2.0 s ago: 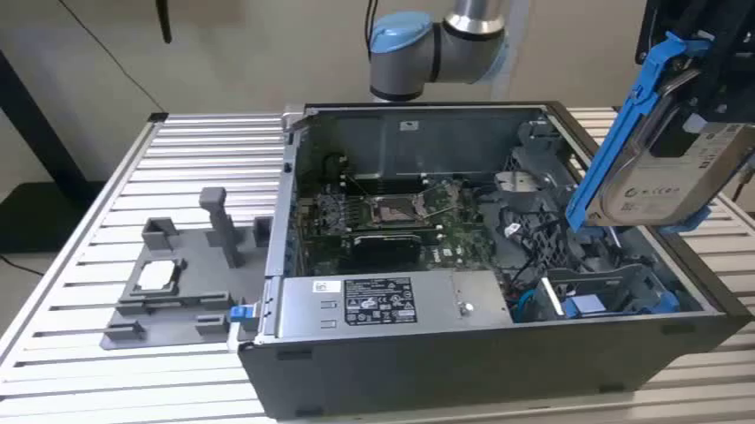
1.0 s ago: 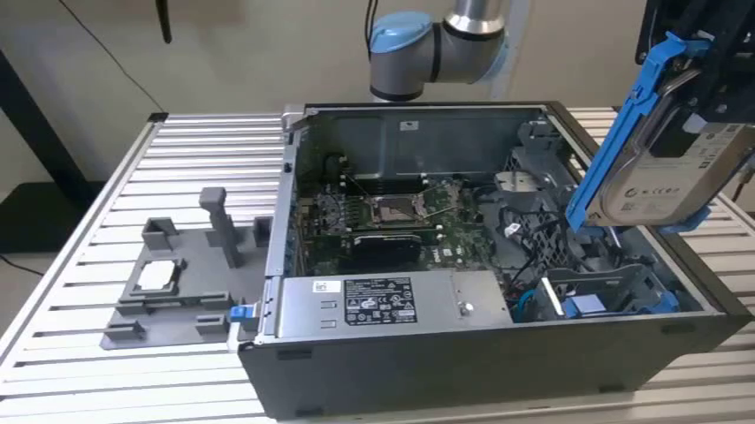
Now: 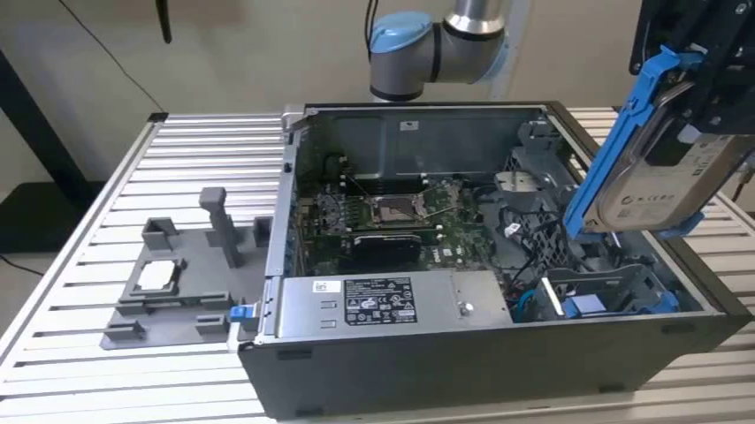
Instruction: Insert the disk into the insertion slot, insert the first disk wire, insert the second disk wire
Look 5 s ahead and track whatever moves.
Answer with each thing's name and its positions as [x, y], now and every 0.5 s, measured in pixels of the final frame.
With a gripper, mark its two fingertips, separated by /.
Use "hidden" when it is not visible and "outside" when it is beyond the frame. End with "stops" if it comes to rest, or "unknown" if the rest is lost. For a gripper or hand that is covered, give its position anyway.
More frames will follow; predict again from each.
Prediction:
hard disk in blue caddy: [676, 150] [672, 159] [669, 169] [666, 179] [663, 187] [660, 193] [658, 197] [657, 200] [654, 205] [648, 214] [644, 222]
gripper: [638, 145]/[657, 162] [635, 153]/[654, 171] [634, 163]/[653, 182] [633, 173]/[651, 192] [630, 182]/[648, 200] [628, 188]/[645, 206] [626, 191]/[643, 210] [625, 191]/[643, 210] [622, 197]/[639, 216] [618, 204]/[635, 223] [614, 214]/[630, 233]

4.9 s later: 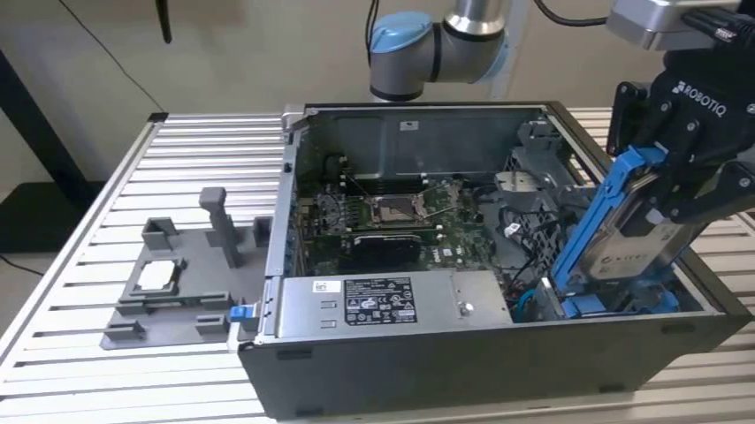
hard disk in blue caddy: [644, 221] [643, 224] [643, 227] [641, 230] [637, 235] [633, 241] [628, 248] [624, 254] [622, 257] stops
gripper: [614, 213]/[630, 232] [614, 216]/[629, 235] [614, 219]/[630, 238] [613, 221]/[629, 240] [609, 225]/[624, 243] [603, 229]/[617, 248] [597, 238]/[610, 256] [593, 243]/[606, 262] [593, 244]/[606, 262] [593, 243]/[606, 263] [590, 238]/[611, 268]

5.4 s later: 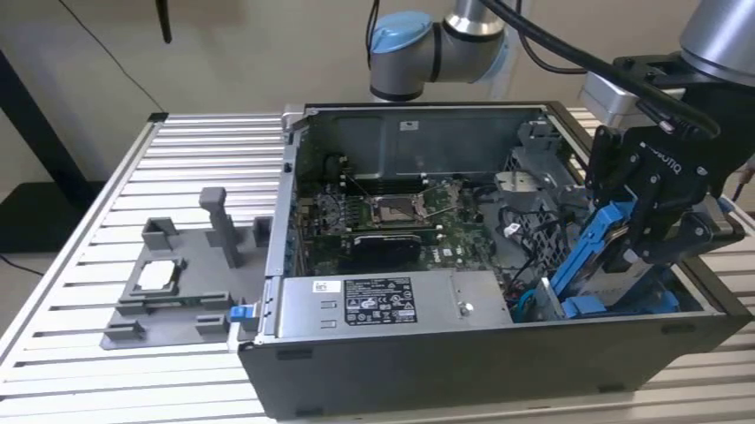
hard disk in blue caddy: [618, 264] [618, 263] [618, 262] [618, 261] [612, 270] [587, 312] [582, 320] stops
gripper: [590, 238]/[611, 268] [591, 240]/[610, 266] [593, 244]/[606, 262] [592, 243]/[605, 261] [592, 242]/[604, 260] [591, 240]/[606, 262] [590, 237]/[608, 262] [592, 234]/[610, 258] [599, 226]/[617, 250] [608, 220]/[626, 243] [611, 210]/[629, 232]

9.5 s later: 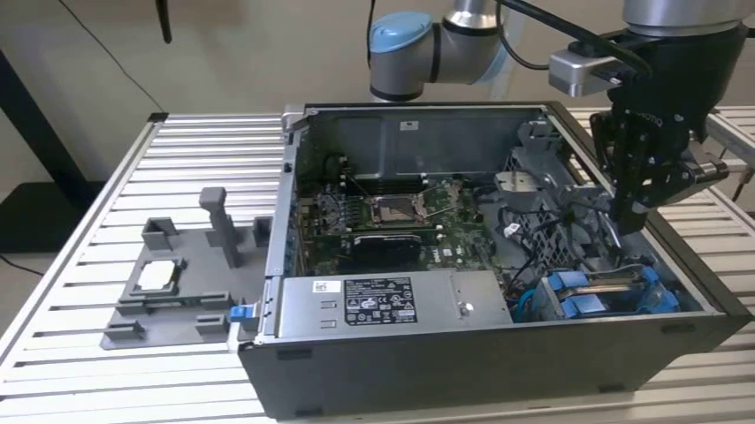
gripper: [621, 220]/[627, 226] [620, 221]/[627, 226] [615, 225]/[621, 231] [616, 231]/[623, 237] [623, 237]/[630, 243] [623, 238]/[630, 244] [623, 236]/[629, 243] [621, 237]/[627, 243] [618, 238]/[624, 244] [619, 241]/[625, 248] [619, 246]/[625, 252]

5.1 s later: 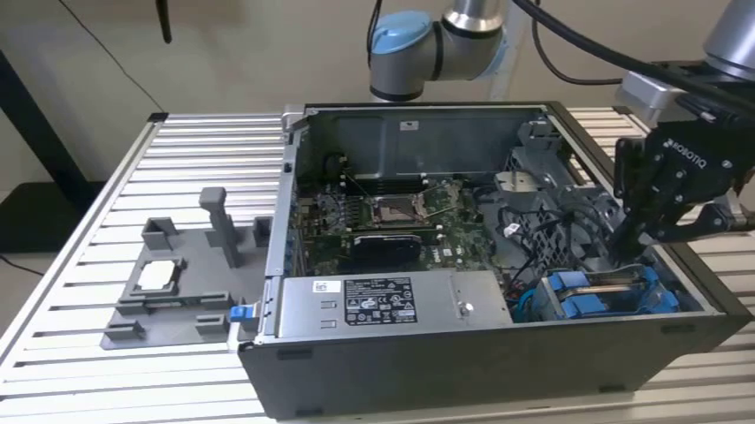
gripper: [619, 247]/[625, 253] [618, 250]/[623, 257] [618, 253]/[624, 260] [623, 257]/[629, 264] [622, 257]/[627, 264] stops

